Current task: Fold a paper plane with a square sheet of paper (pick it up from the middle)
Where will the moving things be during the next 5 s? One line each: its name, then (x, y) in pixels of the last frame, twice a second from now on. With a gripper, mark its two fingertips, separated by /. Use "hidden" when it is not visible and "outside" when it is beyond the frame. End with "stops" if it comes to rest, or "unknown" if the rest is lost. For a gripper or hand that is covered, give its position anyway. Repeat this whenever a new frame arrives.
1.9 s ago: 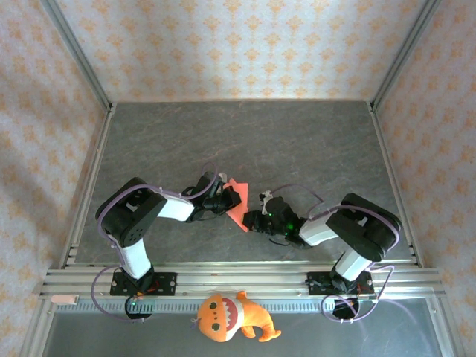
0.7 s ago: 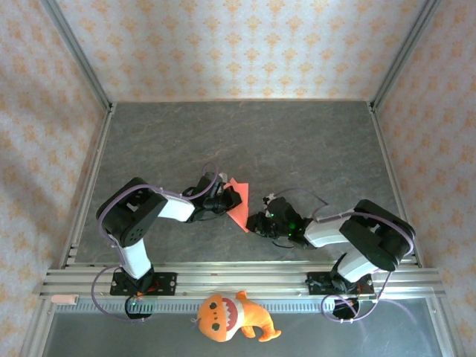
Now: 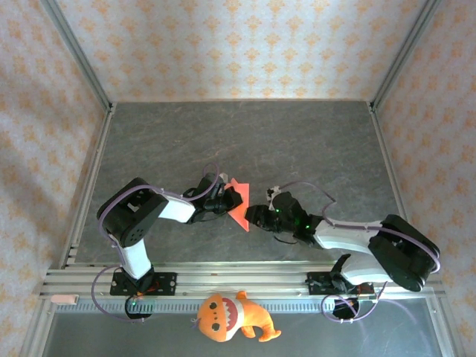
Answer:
robot's right gripper: (245, 214)/(250, 217) (236, 212)/(236, 213) (238, 218)/(238, 218) (242, 222)/(242, 222) (249, 228)/(249, 228) (238, 217)/(238, 217) (246, 227)/(246, 228) (248, 231)/(249, 231) (252, 236)/(252, 236) (240, 215)/(240, 216) (244, 219)/(244, 219)

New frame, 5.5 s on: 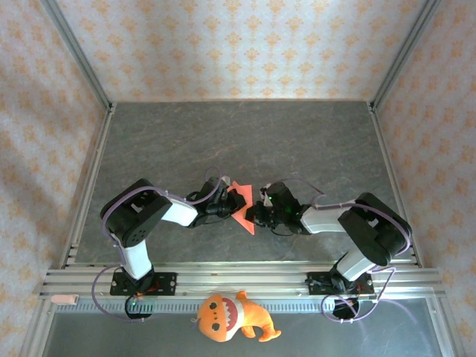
robot's left gripper: (245, 202)/(245, 202) (245, 202)/(245, 202) (245, 201)/(245, 201) (245, 202)/(245, 202) (245, 200)/(245, 200) (244, 199)/(244, 198) (244, 203)/(244, 203) (234, 193)/(234, 193) (231, 189)/(231, 189) (222, 181)/(222, 181) (240, 191)/(240, 191)

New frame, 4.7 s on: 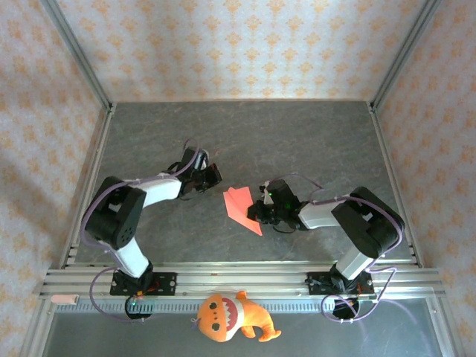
robot's left gripper: (220, 178)/(220, 178) (240, 200)/(240, 200) stops
robot's right gripper: (248, 216)/(248, 216) (247, 216)/(247, 216) (241, 209)/(242, 209) (251, 223)/(251, 223) (261, 234)/(262, 234) (245, 214)/(246, 214) (262, 235)/(262, 235) (260, 224)/(263, 226) (260, 226)/(265, 231) (259, 228)/(264, 232) (259, 230)/(264, 235)

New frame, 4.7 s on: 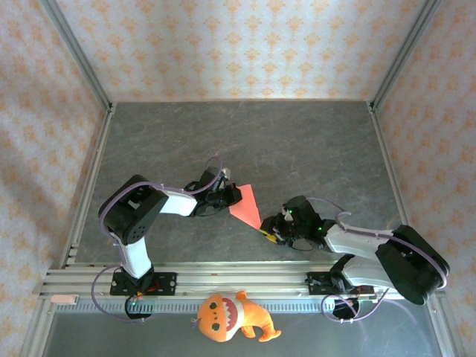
pink folded paper: (243, 205) (243, 205) (243, 204) (247, 199) (267, 178) (271, 176) (272, 185) (271, 194) (264, 199) (262, 200) (260, 203)
robot's left gripper: (240, 196)/(240, 196) (240, 196)/(240, 196) (240, 196)/(240, 196) (239, 197)/(239, 197) (223, 169)/(229, 166) (191, 169)/(199, 164) (183, 173)/(194, 166) (181, 175)/(192, 168) (182, 177)/(194, 169) (189, 177)/(197, 172) (205, 179)/(206, 178)
robot's right gripper: (260, 229)/(265, 234) (258, 226)/(263, 231) (254, 218)/(258, 222) (254, 215)/(254, 215) (276, 193)/(276, 193) (274, 191)/(274, 191) (281, 192)/(281, 191) (265, 212)/(265, 211) (244, 222)/(252, 218) (260, 205)/(262, 206) (252, 213)/(252, 213)

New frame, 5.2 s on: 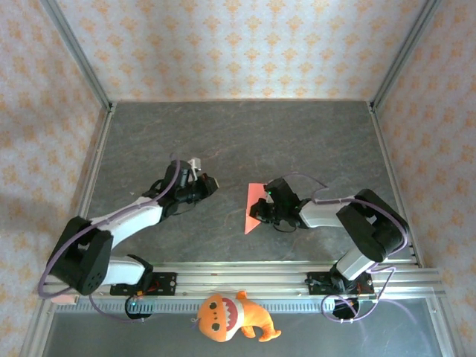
robot's left gripper: (217, 185)/(217, 184) (248, 195)/(248, 195) (253, 203)/(253, 203) stops
robot's right gripper: (250, 215)/(251, 215) (248, 223)/(249, 223) (247, 221)/(251, 223) (271, 203)/(277, 208) (269, 205)/(275, 210) (266, 203)/(270, 207) (266, 205)/(269, 208) (265, 202)/(269, 205) (266, 202)/(269, 205) (265, 204)/(267, 206) (265, 205)/(265, 205)

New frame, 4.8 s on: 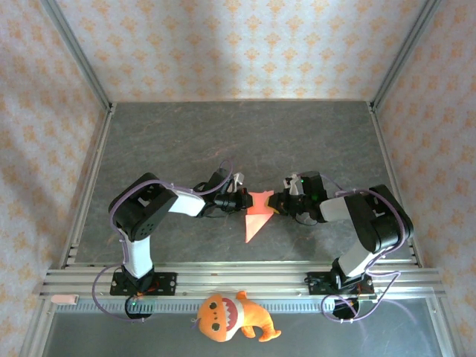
pink folded paper: (259, 213) (258, 213) (259, 208) (259, 204) (259, 203) (259, 203) (259, 203) (259, 204) (258, 204) (253, 199) (257, 202)
robot's left gripper: (253, 204)/(254, 204) (253, 203)/(253, 203) (245, 193)/(251, 192) (252, 213)/(262, 218) (253, 216)/(263, 223) (252, 215)/(258, 220) (251, 214)/(256, 218) (250, 215)/(254, 218) (252, 216)/(252, 216) (246, 214)/(246, 214) (250, 217)/(250, 217)
robot's right gripper: (265, 204)/(266, 205) (266, 206)/(266, 206) (267, 202)/(267, 202) (265, 198)/(265, 198) (266, 198)/(266, 198) (266, 198)/(266, 198) (266, 197)/(266, 198) (266, 198)/(266, 198) (265, 196)/(267, 198) (281, 187)/(286, 192) (284, 187)/(290, 192)

